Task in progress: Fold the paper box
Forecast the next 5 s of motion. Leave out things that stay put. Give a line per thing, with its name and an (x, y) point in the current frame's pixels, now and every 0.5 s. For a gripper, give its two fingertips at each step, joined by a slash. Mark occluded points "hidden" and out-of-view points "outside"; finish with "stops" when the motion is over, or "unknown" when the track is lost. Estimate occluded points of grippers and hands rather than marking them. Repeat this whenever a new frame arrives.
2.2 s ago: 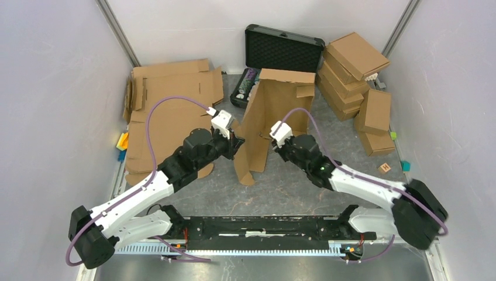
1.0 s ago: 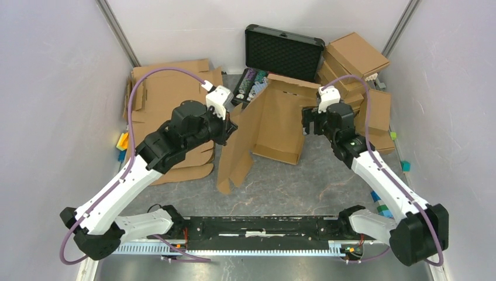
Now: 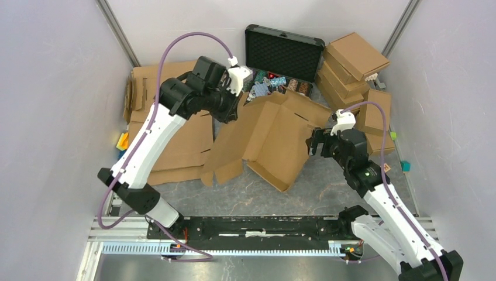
brown cardboard box with lid and flaps: (267, 139) (270, 143) (271, 148) (271, 149) (271, 149) (272, 147) (273, 144) (278, 146) (283, 148) (287, 148) (284, 145)
robot's left gripper: (237, 118)/(237, 118) (235, 108)/(253, 123) (202, 133)/(224, 138) (218, 179)/(234, 177) (223, 178)/(237, 173) (219, 164)/(231, 157) (224, 153)/(224, 153) (232, 155)/(232, 155) (237, 160)/(237, 160) (234, 154)/(234, 154) (232, 133)/(232, 133)
robot's right gripper: (308, 140)/(330, 138) (311, 140)/(334, 138) (289, 157)/(306, 147) (276, 195)/(285, 180) (274, 197)/(278, 191) (259, 197)/(267, 189) (257, 198)/(266, 188) (259, 195)/(264, 189) (258, 184)/(261, 182) (245, 179)/(261, 166) (283, 157)/(304, 147)

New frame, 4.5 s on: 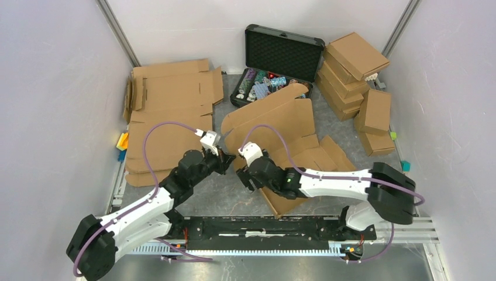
brown cardboard box with lid and flaps: (287, 148) (284, 145) (282, 142) (279, 138) (277, 137) (275, 137) (273, 136) (270, 135) (268, 134) stops
robot's left gripper: (234, 155)/(234, 155) (233, 134)/(233, 134) (234, 129)/(234, 129) (234, 129)/(235, 129) (213, 125)/(233, 126) (226, 155)/(240, 154) (235, 156)/(237, 156) (234, 154)/(234, 154) (235, 153)/(235, 153) (230, 141)/(242, 141) (211, 113)/(228, 108)
robot's right gripper: (245, 179)/(261, 166) (282, 158)/(303, 148) (311, 154)/(332, 153) (321, 157)/(332, 157) (324, 159)/(326, 159) (320, 158)/(322, 158) (318, 157)/(321, 157) (313, 154)/(314, 154) (307, 153)/(309, 153) stops

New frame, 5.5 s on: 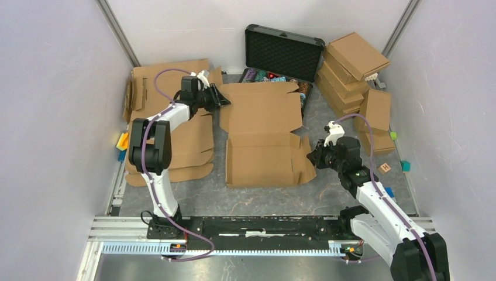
brown cardboard box with lid and flaps: (263, 134) (267, 133) (273, 133) (278, 137) (278, 138) (279, 139) (279, 140) (279, 141) (278, 142) (275, 143) (272, 143)
robot's left gripper: (226, 105)/(229, 103) (228, 107)/(228, 107) (235, 114)/(235, 114) (237, 122)/(237, 122) (237, 123)/(237, 123) (237, 124)/(237, 124) (237, 125)/(237, 125) (237, 125)/(237, 125) (235, 124)/(235, 124) (230, 123)/(230, 123) (230, 124)/(230, 124)
robot's right gripper: (307, 155)/(308, 155) (310, 151)/(310, 151) (307, 151)/(308, 151) (301, 158)/(312, 154) (303, 156)/(314, 153) (305, 159)/(314, 157) (307, 157)/(315, 156) (306, 161)/(310, 160) (320, 151)/(328, 151) (332, 157)/(343, 159) (314, 166)/(326, 167)

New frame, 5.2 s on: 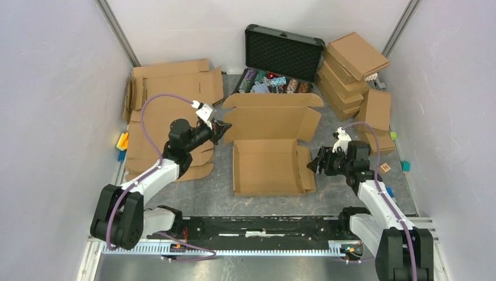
brown cardboard box with lid and flaps: (271, 144) (276, 148) (280, 144) (281, 149) (280, 150) (277, 151) (273, 149) (273, 146) (273, 146) (277, 153) (276, 154)
robot's left gripper: (231, 124)/(231, 124) (236, 129)/(238, 132) (242, 127)/(243, 129) (241, 133)/(241, 133) (237, 137)/(237, 137) (232, 137)/(232, 137) (229, 136)/(237, 141) (237, 131)/(238, 131) (239, 135)/(239, 135) (240, 143)/(240, 143) (238, 148)/(238, 148)
robot's right gripper: (307, 165)/(319, 165) (301, 166)/(312, 166) (301, 167)/(311, 167) (301, 166)/(312, 165) (300, 168)/(314, 166) (302, 171)/(315, 168) (307, 164)/(314, 163) (307, 163)/(313, 162) (306, 160)/(312, 159) (301, 152)/(312, 150) (304, 162)/(323, 159)

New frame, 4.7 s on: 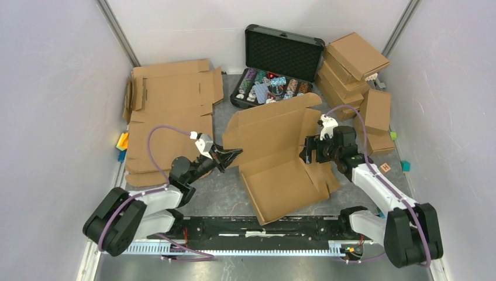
brown cardboard box with lid and flaps: (279, 156) (273, 152) (268, 149) (270, 148) (275, 146) (277, 143) (279, 141) (279, 140) (276, 137) stops
robot's left gripper: (242, 148)/(242, 148) (233, 145)/(233, 145) (230, 145)/(230, 145) (234, 146)/(234, 146) (243, 146)/(243, 146) (249, 147)/(249, 147) (250, 147)/(250, 147) (250, 149)/(252, 153) (248, 150)/(248, 150) (243, 149)/(243, 149) (240, 150)/(240, 150)
robot's right gripper: (300, 154)/(317, 150) (310, 163)/(330, 162) (310, 169)/(328, 175) (303, 180)/(314, 185) (305, 175)/(316, 179) (306, 167)/(318, 172) (299, 164)/(316, 170) (296, 163)/(311, 169) (296, 166)/(316, 167) (298, 174)/(318, 171) (302, 159)/(323, 153)

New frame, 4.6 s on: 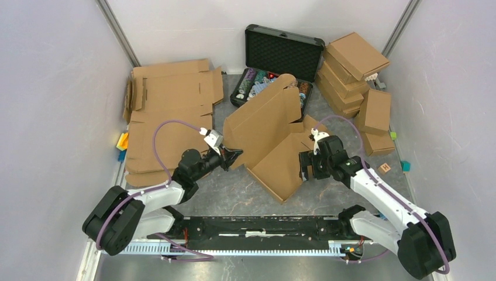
robot's right gripper: (300, 175)/(320, 170) (301, 147)/(322, 142) (314, 132)/(334, 129) (319, 130)/(321, 129) (312, 130)/(312, 130) (316, 137)/(316, 137) (313, 145)/(313, 145) (308, 151)/(308, 151) (298, 153)/(298, 153) (297, 157)/(302, 153) (297, 159)/(303, 154)

